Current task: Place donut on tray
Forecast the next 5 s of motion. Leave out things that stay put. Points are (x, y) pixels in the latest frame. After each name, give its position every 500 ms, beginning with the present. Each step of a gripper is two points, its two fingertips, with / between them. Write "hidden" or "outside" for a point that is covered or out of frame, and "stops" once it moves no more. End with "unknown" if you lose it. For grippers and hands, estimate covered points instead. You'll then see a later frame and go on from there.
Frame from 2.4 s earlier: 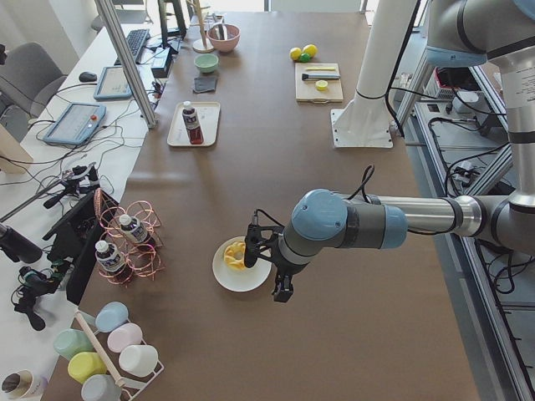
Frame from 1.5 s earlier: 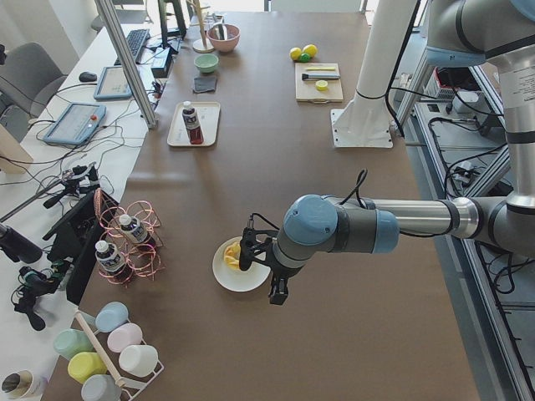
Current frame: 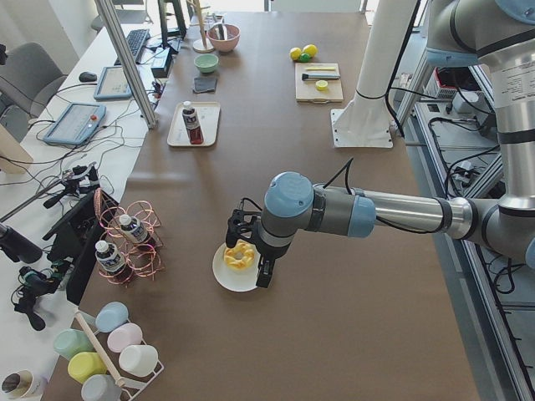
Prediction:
glazed yellow donut: (239, 255) (239, 255) (239, 255) (239, 255) (239, 255) (239, 255) (239, 255) (238, 245) (237, 230) (235, 200) (235, 155)
round white plate: (242, 264) (242, 264) (242, 264) (242, 264) (242, 264) (242, 264) (242, 264) (240, 254) (238, 237) (237, 205) (237, 159)
robot's left gripper: (261, 281)/(267, 250) (261, 281)/(268, 251) (256, 278)/(262, 248) (231, 268)/(238, 241) (225, 293)/(232, 267) (232, 299)/(238, 275) (234, 299)/(239, 281) (236, 295)/(239, 283) (233, 276)/(233, 275) (229, 224)/(229, 224) (240, 172)/(240, 172)
robot's right gripper: (271, 1)/outside (271, 2)/outside (271, 2)/outside (271, 3)/outside (270, 6)/(267, 0) (271, 6)/(267, 1) (270, 7)/(267, 2) (270, 7)/(267, 2) (267, 7)/(264, 2) (252, 13)/(250, 9) (244, 26)/(246, 22)

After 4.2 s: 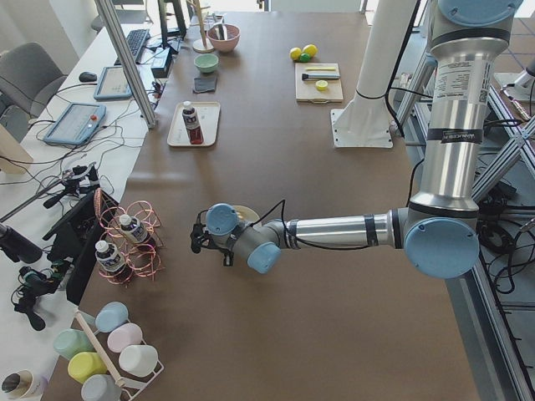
glazed yellow donut: (236, 222) (235, 177) (234, 133) (238, 116) (242, 104) (246, 94) (248, 92) stops
round white plate: (237, 229) (237, 182) (237, 135) (241, 119) (246, 106) (250, 96) (252, 94) (254, 92) stops
robot's left gripper: (231, 253)/(231, 252) (234, 195)/(234, 195) (245, 150)/(245, 150) (258, 121)/(258, 121) (261, 111)/(261, 110) (265, 111)/(265, 110) (268, 106)/(268, 106) (269, 105)/(269, 105) (269, 104)/(269, 104) (270, 103)/(269, 102) (272, 108)/(266, 96)
robot's right gripper: (259, 10)/(257, 5) (246, 19)/(246, 15) (245, 35)/(247, 31) (256, 61)/(260, 56) (269, 78)/(273, 73) (267, 79)/(272, 76) (261, 80)/(267, 76) (263, 81)/(265, 79) (266, 80)/(266, 80) stops

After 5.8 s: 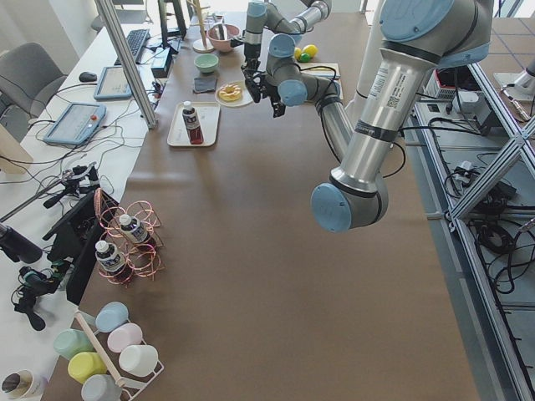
glazed yellow donut: (230, 92) (201, 98) (193, 104) (195, 109) (196, 110) stops
round white plate: (234, 94) (204, 101) (196, 107) (199, 112) (199, 114) stops
robot's left gripper: (274, 117)/(264, 100) (277, 123)/(266, 105) (282, 120)/(272, 101) (283, 121)/(272, 102) (283, 124)/(272, 105) (276, 134)/(269, 114) (268, 167)/(268, 146) (264, 216)/(270, 192) (263, 244)/(271, 216) (264, 248)/(271, 219) (263, 257)/(269, 228)
robot's right gripper: (248, 83)/(248, 83) (217, 94)/(218, 93) (213, 103)/(213, 103) (215, 106)/(215, 106) (204, 101)/(215, 100) (208, 85)/(221, 81) (230, 53)/(236, 47) (240, 19)/(242, 13) (251, 1)/outside outside outside

